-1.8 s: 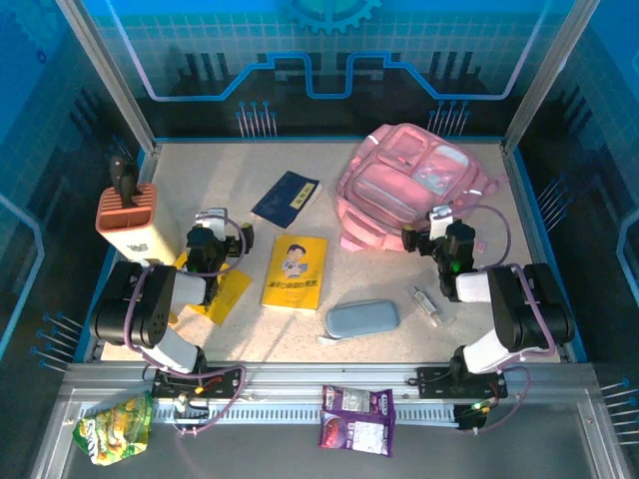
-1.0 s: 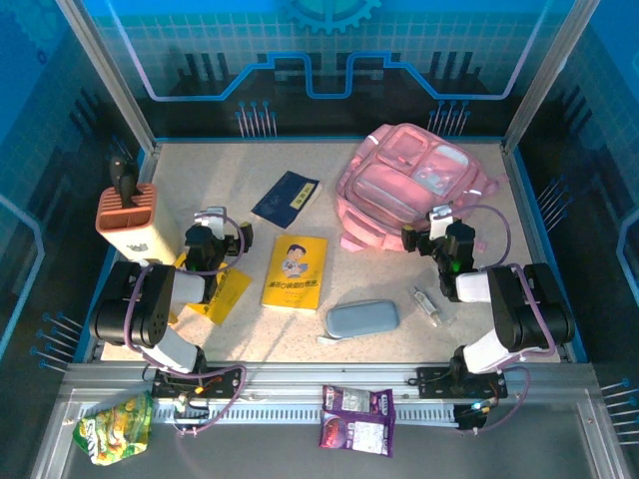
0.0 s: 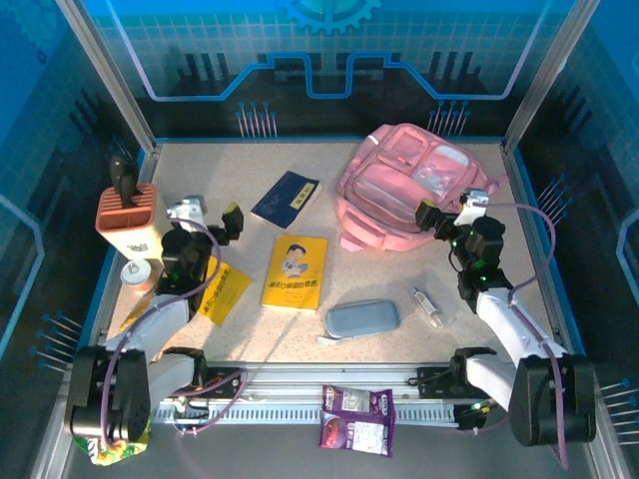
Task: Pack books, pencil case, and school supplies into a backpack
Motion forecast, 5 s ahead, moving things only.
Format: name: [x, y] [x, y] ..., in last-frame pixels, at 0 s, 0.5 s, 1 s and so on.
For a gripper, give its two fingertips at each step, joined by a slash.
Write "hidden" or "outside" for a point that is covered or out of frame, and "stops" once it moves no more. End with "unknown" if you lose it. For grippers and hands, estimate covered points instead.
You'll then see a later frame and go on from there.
pink backpack: [410, 187] [409, 187] [401, 189] [393, 190] [386, 192] [387, 191] [387, 189] [405, 189] [410, 198] [405, 201] [400, 202]
robot's left gripper: [190, 206]/[226, 202] [203, 208]/[232, 195] [275, 241]/[303, 234] [301, 236]/[329, 231] [293, 237]/[322, 230] [335, 239]/[365, 236] [349, 240]/[378, 238] [343, 227]/[372, 224] [327, 205]/[355, 202] [359, 241]/[382, 249] [384, 252]/[404, 266]
robot's right gripper: [429, 197]/[462, 203] [437, 212]/[461, 231] [414, 228]/[433, 247] [393, 233]/[403, 241] [362, 220]/[383, 232] [426, 223]/[442, 242] [425, 224]/[431, 232] [432, 225]/[433, 226] [424, 234]/[424, 235] stops

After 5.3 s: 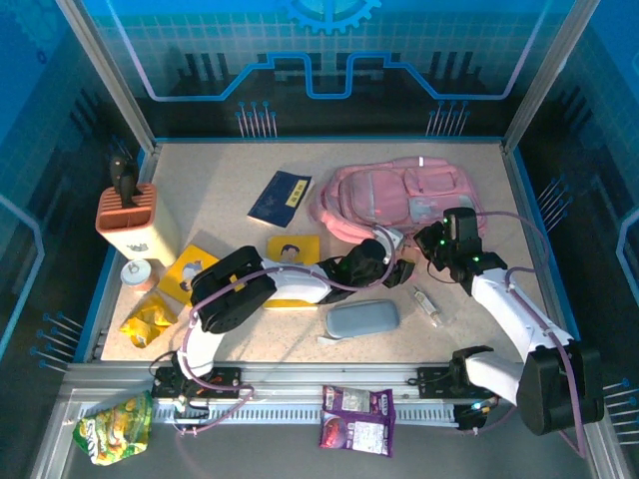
robot's left gripper: [390, 246]/[407, 257] [397, 242]/[404, 246] [400, 248]/[400, 248] [381, 247]/[381, 247] [379, 248]/[379, 248] [395, 248]/[407, 254] [395, 236]/[407, 241] [395, 240]/[395, 240] [380, 241]/[380, 241] [391, 239]/[403, 245] [395, 231]/[403, 235]

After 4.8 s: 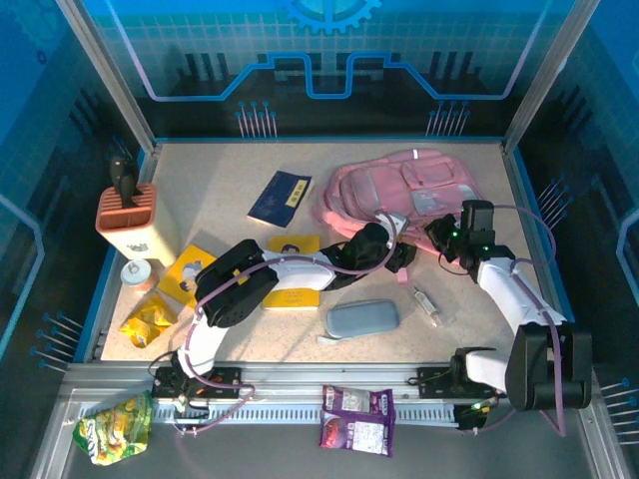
robot's left gripper: [396, 233]/[410, 241] [398, 230]/[398, 230] [391, 234]/[391, 234] [362, 231]/[362, 231] [374, 236]/[375, 236] [380, 242]/[380, 242] [379, 246]/[379, 246] [379, 244]/[383, 245] [382, 242]/[383, 242] [370, 245]/[370, 245] [358, 241]/[358, 241]
robot's right gripper: [430, 226]/[431, 227] [429, 225]/[430, 226] [429, 228]/[429, 229] [432, 228]/[433, 229] [442, 212]/[443, 215] [410, 224]/[421, 244] [396, 238]/[401, 248] [398, 241]/[399, 242] [399, 240]/[400, 241] [401, 239]/[401, 240] [414, 226]/[415, 227]

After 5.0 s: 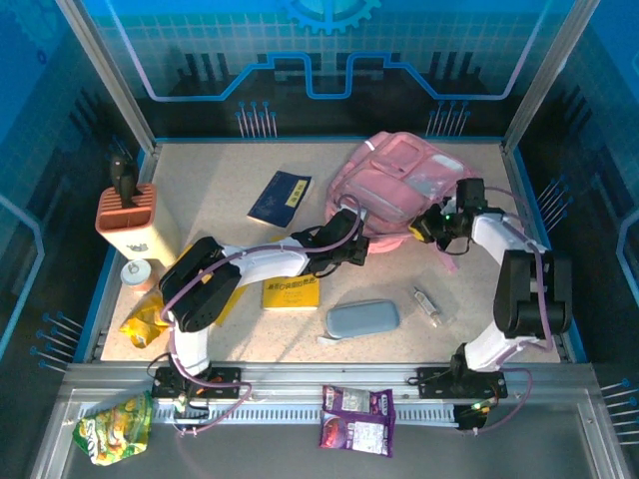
pink backpack: [398, 192] [388, 188] [386, 188] [384, 187] [376, 192] [372, 194] [372, 194] [373, 195] stops
robot's left gripper: [358, 241]/[358, 241] [373, 238]/[373, 238] [372, 241]/[372, 241] [365, 241]/[365, 241] [348, 239]/[348, 239] [360, 238]/[361, 238] [361, 239]/[361, 239] [337, 236]/[337, 236] [313, 209]/[313, 209] [309, 199]/[311, 200] [273, 230]/[293, 228]
robot's right gripper: [413, 227]/[414, 228] [417, 211]/[428, 226] [387, 228]/[397, 244] [393, 235]/[394, 236] [417, 212]/[424, 218] [390, 219]/[407, 233] [391, 231]/[399, 238] [401, 235]/[401, 235] [401, 237]/[401, 237] [392, 234]/[393, 235] [354, 238]/[377, 243]

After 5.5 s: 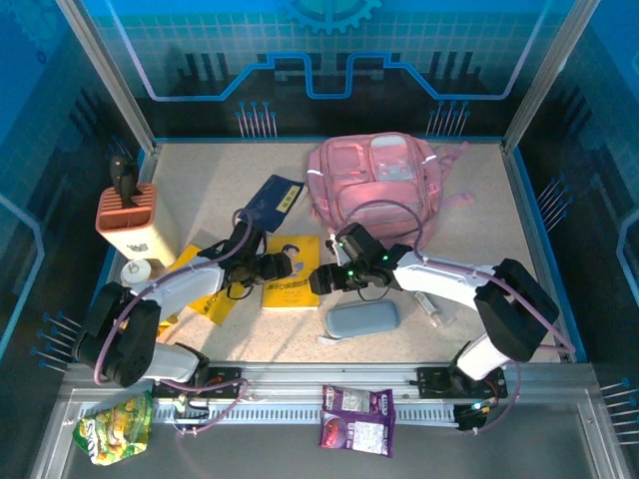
yellow book with cartoon cover: [292, 272] [293, 273] [295, 273] [297, 273] [296, 271] [296, 270] [294, 259] [294, 245] [292, 232] [296, 223] [309, 211]
robot's left gripper: [258, 271]/[282, 266] [264, 282]/[282, 278] [265, 284]/[282, 280] [265, 285]/[282, 281] [265, 285]/[282, 281] [265, 285]/[282, 281] [257, 273]/[281, 264] [257, 266]/[276, 250] [269, 252]/[275, 243] [274, 239]/[275, 236] [292, 221]/[292, 219]
robot's right gripper: [312, 282]/[335, 280] [315, 287]/[335, 288] [309, 284]/[328, 285] [303, 284]/[323, 284] [300, 277]/[315, 277] [309, 281]/[314, 282] [308, 268]/[308, 269] [309, 249]/[309, 250] [310, 242]/[311, 242] [314, 244]/[326, 250] [318, 234]/[330, 248]

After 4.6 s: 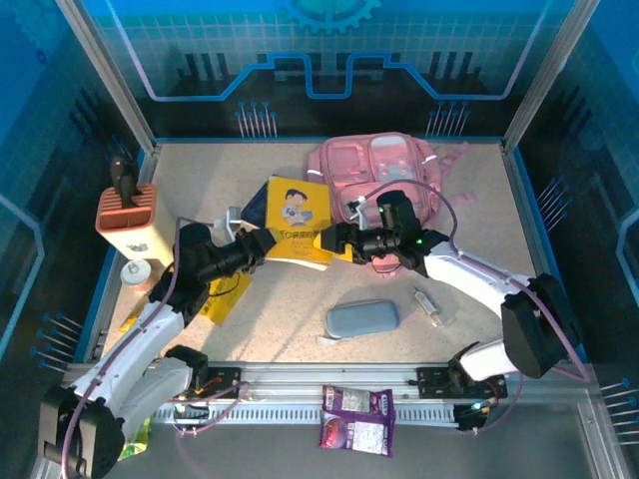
pink backpack: [375, 199] [375, 199] [375, 199] [375, 199] [375, 199] [375, 199] [375, 199] [375, 200] [374, 205] [374, 211] [373, 214]
yellow book with cartoon cover: [298, 222] [309, 210] [314, 207] [336, 213] [409, 223] [442, 230] [440, 231] [439, 233] [438, 244] [412, 253] [387, 228]
robot's left gripper: [277, 234]/[278, 232] [290, 220]/[292, 219] [290, 225]/[292, 223] [292, 232]/[302, 228] [301, 211]/[321, 217] [360, 201]/[378, 221] [376, 205]/[391, 226] [384, 214]/[384, 214] [381, 201]/[381, 202] [379, 184]/[380, 185] [373, 174]/[373, 175]
robot's right gripper: [316, 241]/[330, 250] [321, 229]/[330, 242] [330, 227]/[334, 234] [347, 235]/[349, 236] [418, 241]/[421, 243] [442, 248]/[444, 250] [438, 248]/[440, 250] [438, 249]/[440, 252] [443, 265]/[445, 267] [421, 273]/[424, 275] [388, 242]/[390, 243]

